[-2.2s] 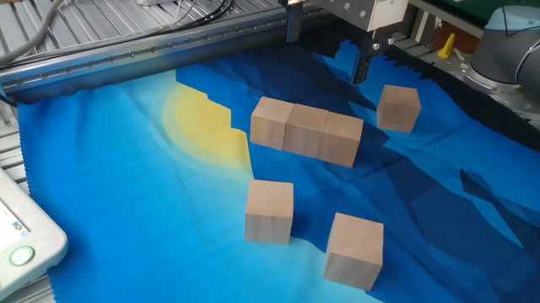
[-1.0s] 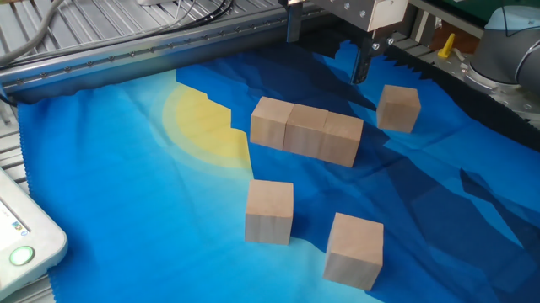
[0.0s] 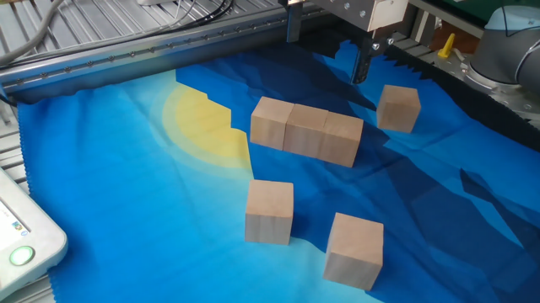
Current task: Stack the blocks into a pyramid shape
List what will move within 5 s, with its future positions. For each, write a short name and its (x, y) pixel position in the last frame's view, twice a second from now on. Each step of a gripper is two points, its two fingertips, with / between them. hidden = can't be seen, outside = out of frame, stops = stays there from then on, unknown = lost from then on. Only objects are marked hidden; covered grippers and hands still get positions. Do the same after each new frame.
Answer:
robot gripper: (292, 41)/(358, 82) (295, 46)/(350, 84) (299, 52)/(341, 85) (306, 59)/(331, 79) (312, 65)/(324, 74) (315, 67)/(320, 71) (316, 66)/(321, 70) (317, 66)/(323, 69) (321, 78)/(328, 82) (343, 93)/(351, 96) (366, 105)/(374, 109)

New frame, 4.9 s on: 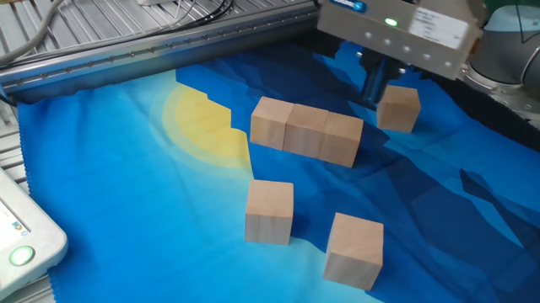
robot gripper: (364, 104)/(372, 108) (372, 108)/(380, 111) (371, 106)/(381, 109) (377, 107)/(390, 110) (387, 108)/(400, 110) (389, 109)/(403, 111) (382, 111)/(395, 114) (337, 180)/(351, 185) (338, 205)/(354, 210) (335, 203)/(350, 209) (334, 209)/(349, 214)

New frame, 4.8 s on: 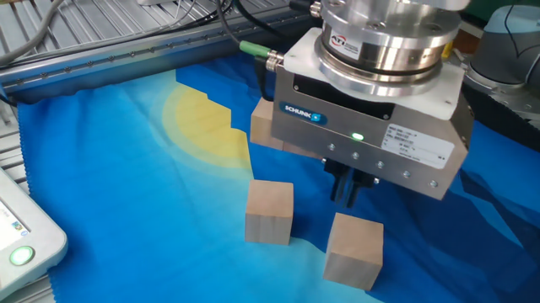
robot gripper: (334, 201)/(349, 207) (332, 223)/(347, 229) (322, 259)/(337, 265) (319, 279)/(332, 285) (326, 276)/(340, 281) (331, 270)/(345, 275) (326, 276)/(340, 282) (320, 284)/(334, 291) (315, 293)/(330, 297) (316, 301)/(335, 301) (325, 301)/(351, 301)

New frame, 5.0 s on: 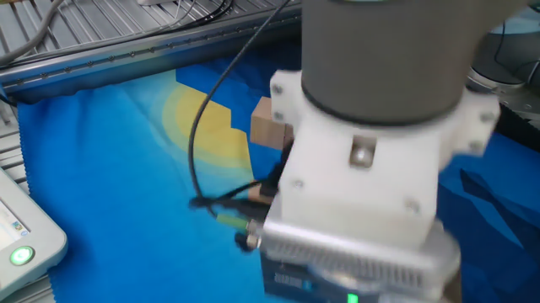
wooden cube: hidden (354, 251) (354, 251) (354, 251) (354, 251) (354, 251) (354, 251) (354, 251) (358, 253) (360, 249) (361, 240)
robot gripper: (325, 301)/(351, 301) (305, 282)/(343, 291) (281, 255)/(376, 272) (294, 252)/(400, 269) (310, 253)/(408, 269) (321, 253)/(406, 268) (320, 249)/(403, 264) (324, 244)/(401, 258) (331, 244)/(396, 256) (334, 240)/(394, 251) (333, 231)/(395, 241)

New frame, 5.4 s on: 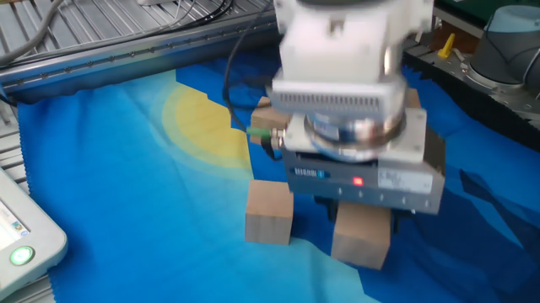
wooden cube: (361, 232) (351, 229) (345, 227) stops
robot gripper: (332, 223)/(396, 233) (337, 203)/(387, 213) (345, 193)/(376, 201) (351, 208)/(366, 212) (350, 235)/(362, 240) (360, 260)/(373, 265) (368, 268)/(382, 274) (337, 236)/(348, 241) (289, 203)/(299, 207) (259, 188)/(268, 191) (244, 181)/(266, 186)

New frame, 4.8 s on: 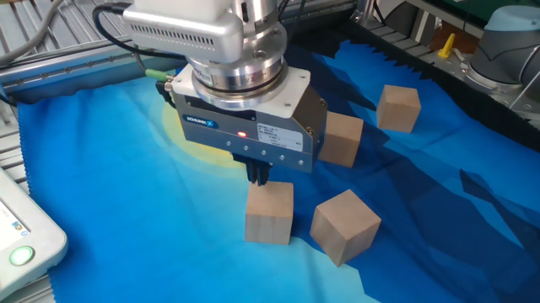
robot gripper: (253, 182)/(262, 184) (234, 180)/(275, 190) (228, 184)/(298, 197) (227, 188)/(310, 203) (235, 197)/(304, 212) (237, 205)/(308, 219) (238, 209)/(310, 222) (241, 210)/(313, 222) (243, 209)/(314, 219) (243, 209)/(309, 221) (245, 211)/(301, 221)

